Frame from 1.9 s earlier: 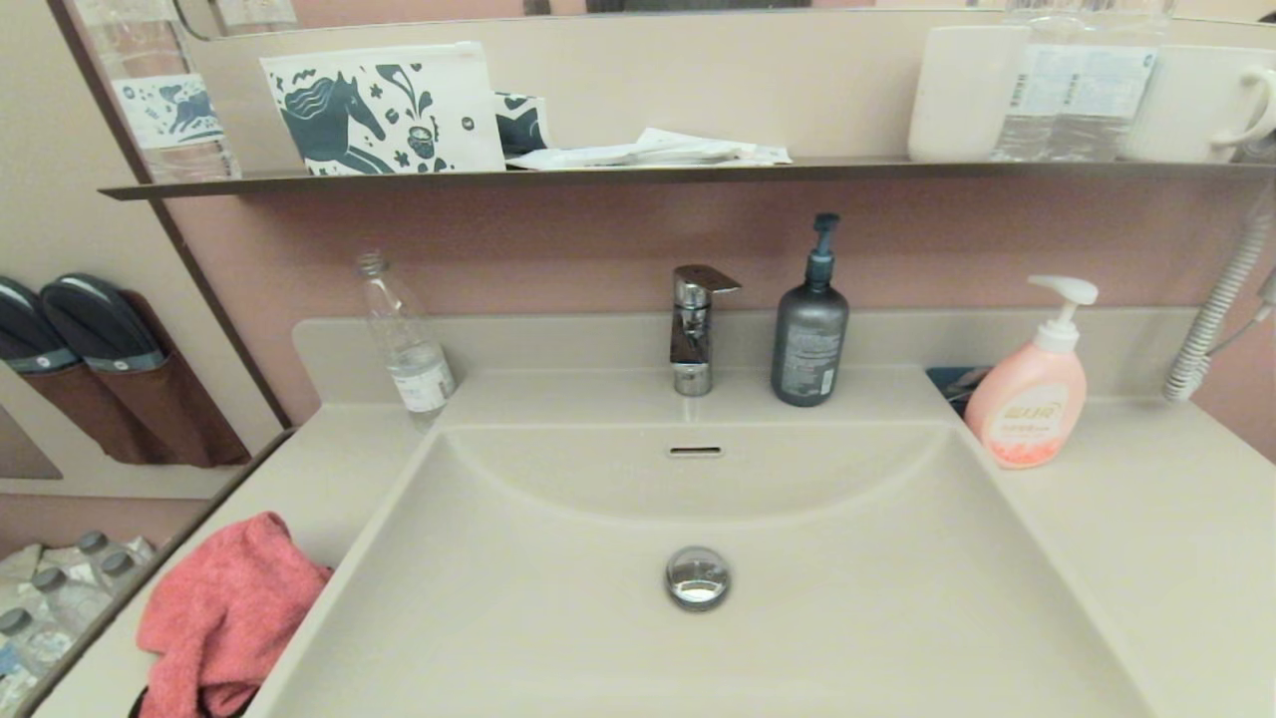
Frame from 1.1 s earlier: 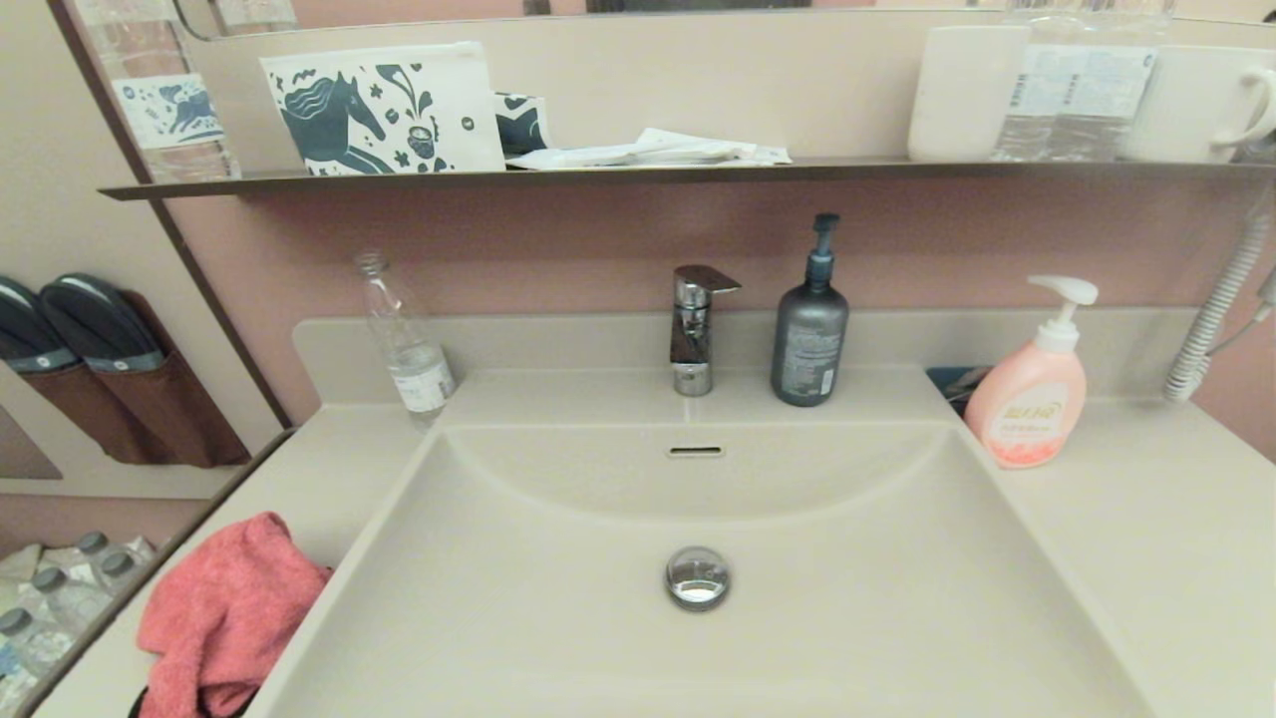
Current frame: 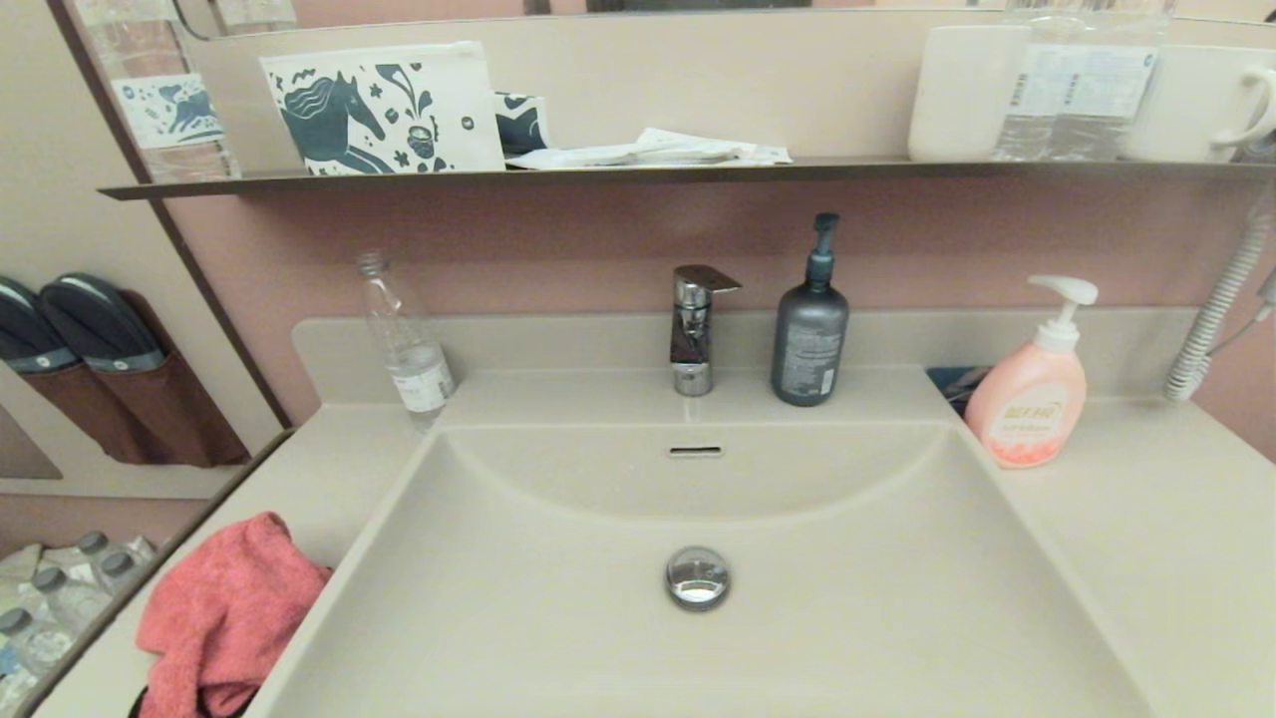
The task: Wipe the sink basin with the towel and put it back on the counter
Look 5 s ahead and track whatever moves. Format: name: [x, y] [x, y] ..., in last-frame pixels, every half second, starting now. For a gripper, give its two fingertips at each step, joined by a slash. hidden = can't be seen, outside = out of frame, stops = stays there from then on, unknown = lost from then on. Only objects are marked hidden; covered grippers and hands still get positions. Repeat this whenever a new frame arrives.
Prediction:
robot's right gripper: [1274, 461]/[1274, 461] [944, 332]/[946, 332] [803, 311]/[805, 311] [742, 305]/[743, 304] [713, 292]/[715, 292] [709, 258]/[711, 258] [726, 277]/[728, 276] [751, 294]/[753, 294] [751, 282]/[752, 282] [750, 277]/[752, 276] [742, 250]/[744, 250]

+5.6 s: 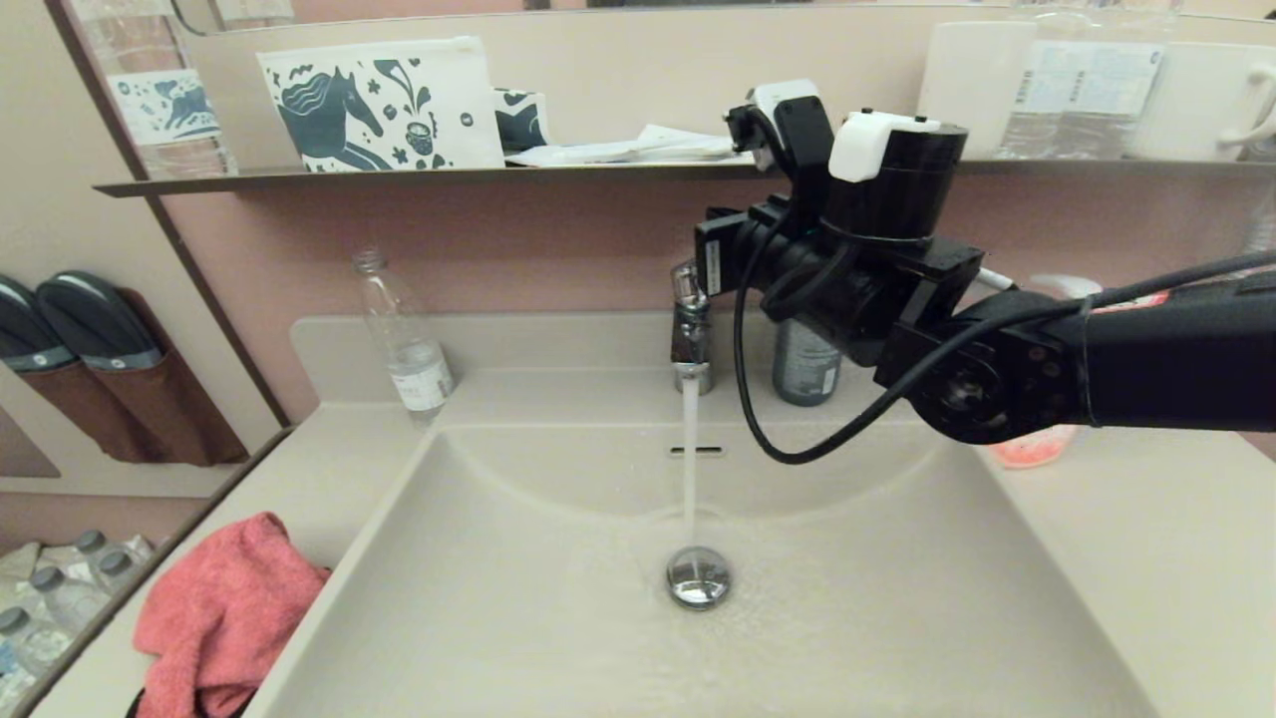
robot's right gripper: [708, 212]/[710, 212] [702, 222]/[704, 222] [710, 259]/[712, 259] [726, 259]/[728, 258] [791, 290]/[793, 289] [914, 313]/[916, 312] [1042, 356]/[1044, 356] [1195, 371]/[1198, 371] outside outside outside

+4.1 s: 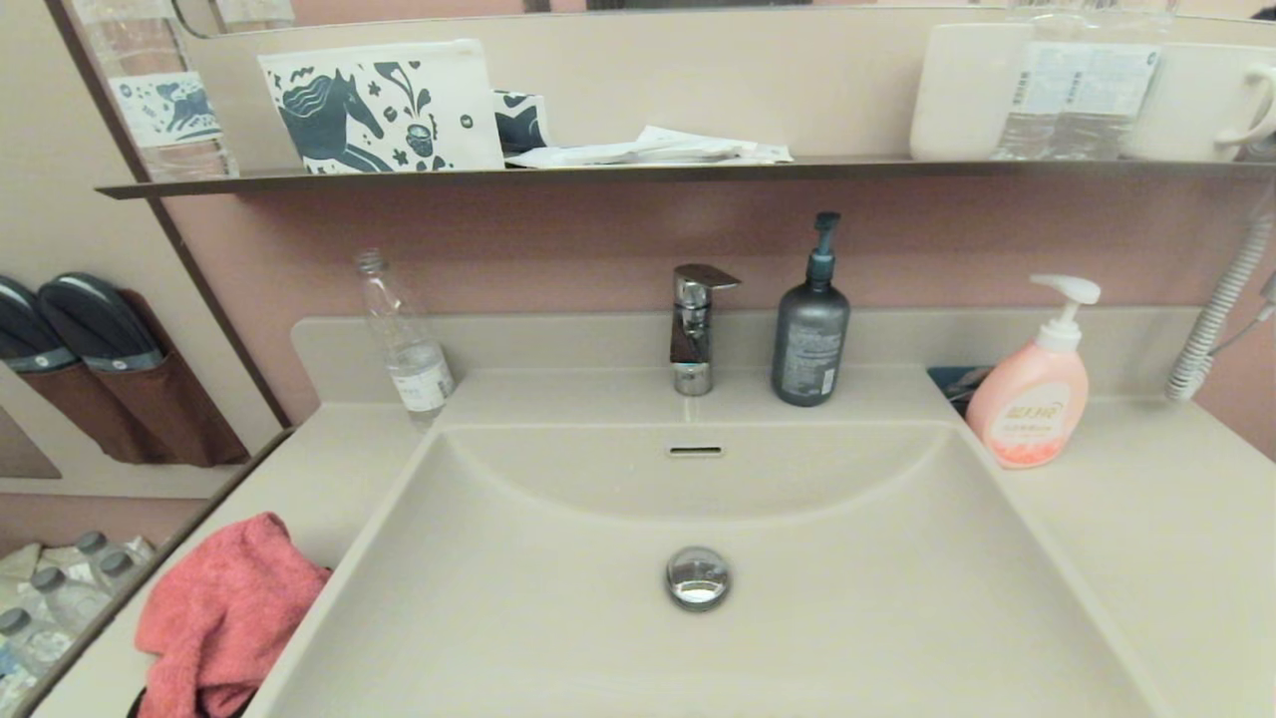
robot's left gripper: outside outside outside outside outside outside outside outside outside outside [97, 612]/[99, 612]

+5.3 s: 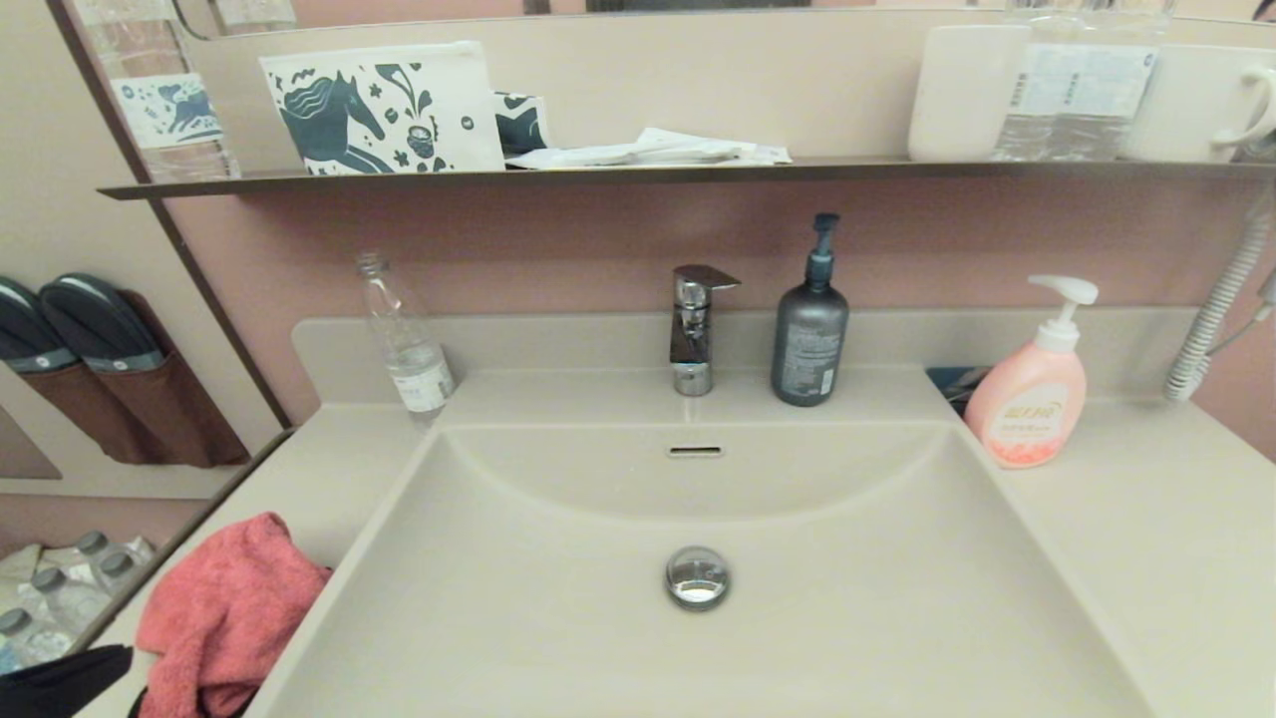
pink towel: [227, 618] [227, 618] [227, 618] [227, 618] [227, 618] [229, 618] [231, 613] [215, 600] [182, 599] [238, 603] [396, 618]
robot's left gripper: [121, 655]/[124, 656] [102, 636]/[173, 655] [130, 601]/[234, 638] [181, 598]/[281, 627] [183, 582]/[282, 606] [197, 593]/[288, 614] [246, 594]/[262, 598] [225, 562]/[229, 562] [157, 555]/[161, 555] [204, 581]/[208, 581] [398, 585]/[404, 585]

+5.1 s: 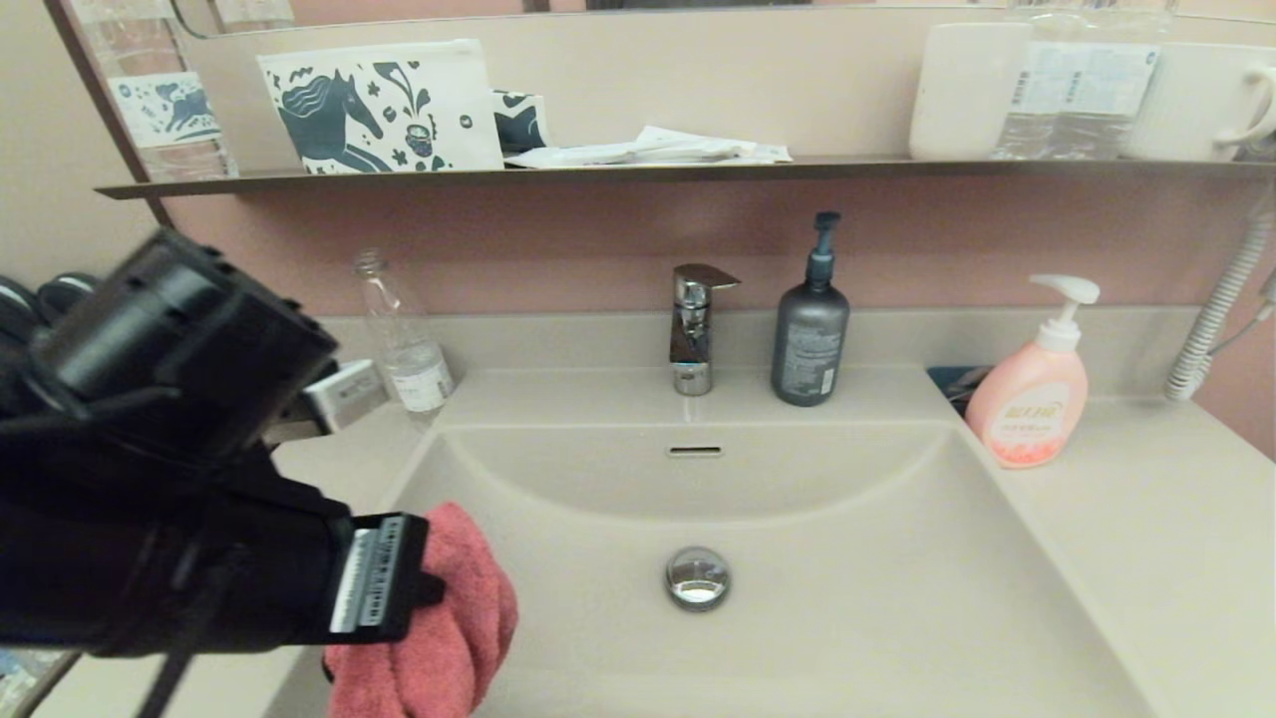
pink towel: [423, 622] [571, 630] [674, 658] [753, 679] [806, 703] [841, 712] hidden [768, 712] [701, 712] [632, 712] [570, 691]
robot's left gripper: [426, 588]/[432, 588] [598, 577]/[604, 578] [696, 624]/[702, 624] [785, 635]/[790, 635] [852, 653]/[858, 654] [877, 657]/[883, 658] [847, 684]/[852, 685] [784, 687]/[789, 687] [701, 699]/[706, 700] [635, 703]/[640, 704] [574, 668]/[578, 670]

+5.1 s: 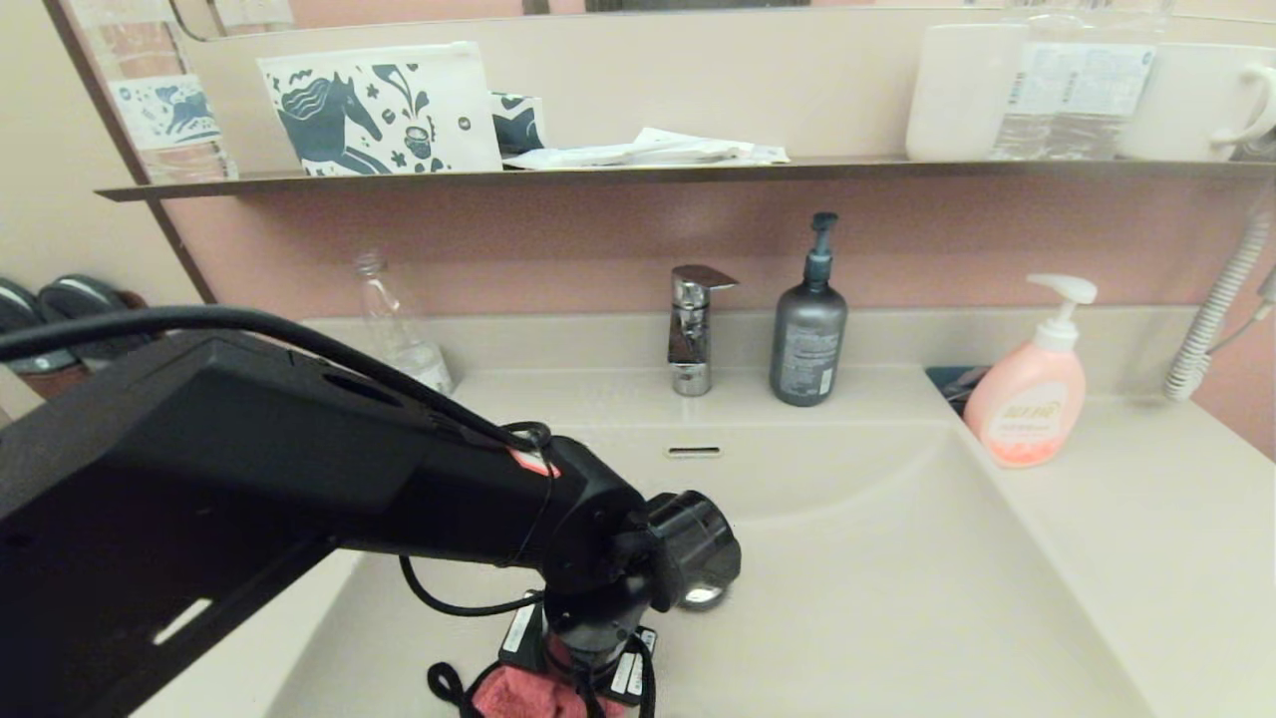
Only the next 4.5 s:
pink towel: [554, 684] [565, 644] [577, 604] [594, 586] [613, 575] [633, 569] [650, 568] [675, 573] [704, 583] [738, 604]
robot's left gripper: [563, 656]/[567, 658] [572, 599]/[575, 600] [592, 549]/[596, 551] [620, 519]/[623, 520] [642, 514]/[645, 515] [666, 514]/[670, 515] [692, 524]/[695, 524] [713, 542]/[717, 542] [747, 545]/[751, 545] [778, 571]/[782, 572]

